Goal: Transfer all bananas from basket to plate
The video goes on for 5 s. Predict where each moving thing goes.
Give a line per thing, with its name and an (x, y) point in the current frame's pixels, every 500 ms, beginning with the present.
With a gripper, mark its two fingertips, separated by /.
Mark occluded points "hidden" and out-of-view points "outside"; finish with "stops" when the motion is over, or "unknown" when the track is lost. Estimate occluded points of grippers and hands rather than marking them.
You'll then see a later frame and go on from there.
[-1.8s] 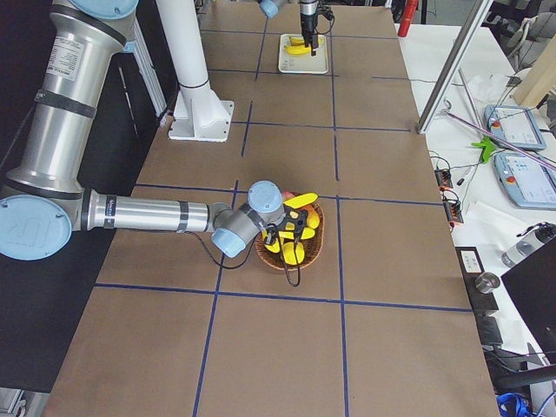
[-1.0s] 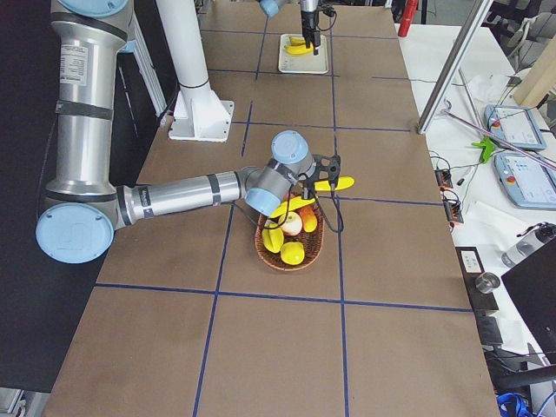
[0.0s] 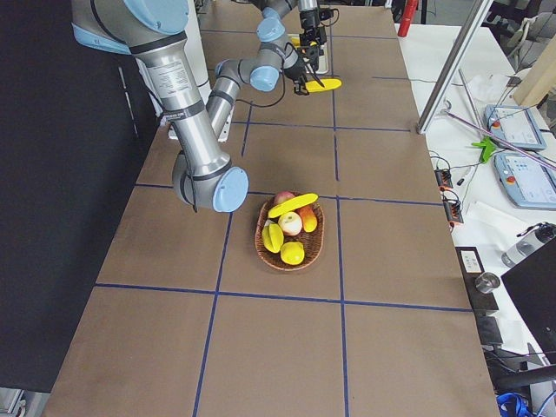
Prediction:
yellow banana: (321, 85) (315, 81) (309, 77) (306, 74) (307, 74) (307, 73) (305, 60) (304, 47) stops
robot's left gripper: (308, 62)/(320, 59) (311, 65)/(326, 58) (308, 78)/(323, 71) (304, 83)/(317, 77) (310, 82)/(315, 80) (314, 80)/(319, 79) (311, 67)/(315, 67) (305, 55)/(307, 57) (308, 54)/(310, 57) (309, 51)/(312, 56) (308, 45)/(312, 53)
robot's right gripper: (306, 85)/(306, 93) (294, 79)/(294, 87) (291, 76)/(291, 85) (291, 76)/(291, 84) (290, 72)/(290, 83) (287, 61)/(287, 81) (296, 66)/(295, 87) (298, 75)/(297, 96) (297, 75)/(296, 96) (297, 76)/(296, 98) (299, 90)/(298, 111)

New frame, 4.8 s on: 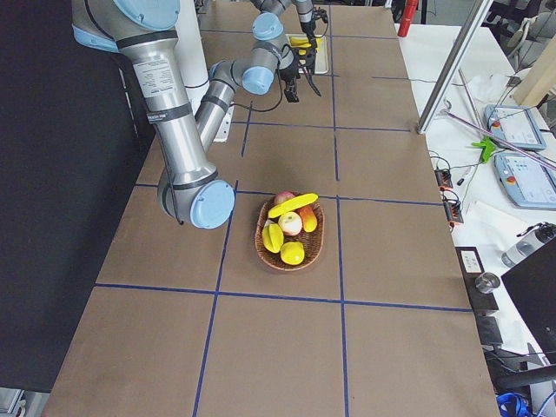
long yellow banana: (293, 204) (293, 204) (293, 204) (293, 204) (293, 204) (293, 204) (293, 203) (301, 187) (310, 167) (307, 140) (303, 111)
robot's left gripper: (309, 47)/(313, 56) (308, 42)/(313, 49) (308, 47)/(315, 54) (305, 53)/(312, 60) (302, 56)/(309, 63) (302, 56)/(309, 63) (302, 56)/(309, 63) (302, 56)/(309, 62) (303, 59)/(311, 61) (305, 65)/(314, 59) (305, 67)/(315, 59)
robot's right gripper: (298, 80)/(297, 101) (296, 109)/(297, 130) (288, 141)/(292, 162) (283, 170)/(289, 192) (285, 185)/(291, 208) (284, 192)/(290, 214) (284, 199)/(287, 210) (288, 198)/(291, 206) (298, 168)/(300, 177) (307, 126)/(308, 135) (294, 103)/(295, 112)

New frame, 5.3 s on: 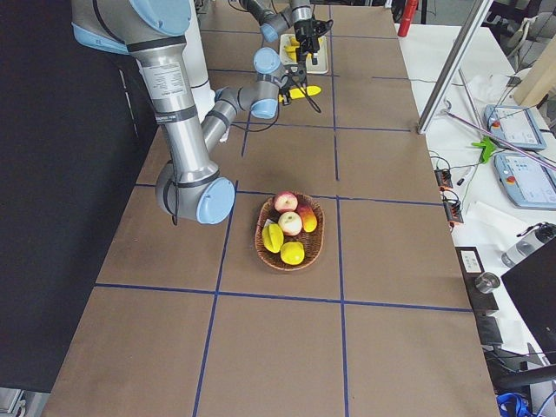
long yellow banana: (301, 93) (299, 91) (298, 90) (296, 88) (299, 87) (303, 86) (306, 84) (308, 77) (309, 69) hidden hidden
robot's left gripper: (303, 75)/(313, 68) (297, 87)/(306, 81) (295, 91)/(305, 86) (296, 94)/(305, 89) (299, 96)/(303, 94) (302, 95)/(305, 93) (312, 89)/(315, 90) (314, 68)/(317, 70) (313, 59)/(315, 62) (312, 51)/(317, 59) (313, 36)/(316, 44)
robot's right gripper: (289, 92)/(290, 100) (287, 88)/(288, 96) (286, 88)/(287, 96) (285, 87)/(286, 95) (284, 86)/(286, 95) (284, 81)/(287, 98) (282, 76)/(285, 97) (293, 78)/(294, 99) (298, 81)/(298, 102) (306, 91)/(307, 112) (325, 125)/(331, 144)

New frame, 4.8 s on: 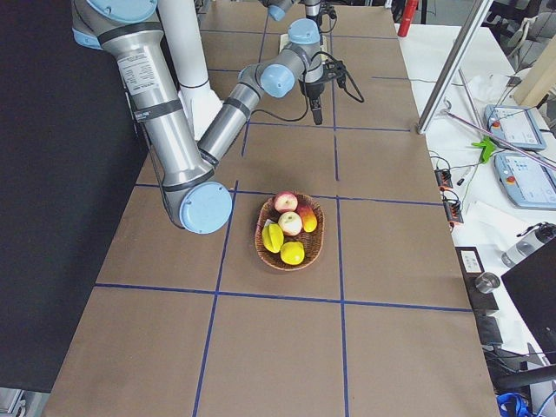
robot's left gripper: (312, 47)/(317, 55) (314, 22)/(315, 30) outside/(313, 6) outside outside stops
robot's right gripper: (315, 104)/(319, 124) (334, 151)/(342, 173) (322, 212)/(333, 239) (325, 228)/(334, 256) (313, 253)/(317, 284) (299, 272)/(300, 305) (295, 278)/(295, 311) (298, 267)/(298, 299) stops

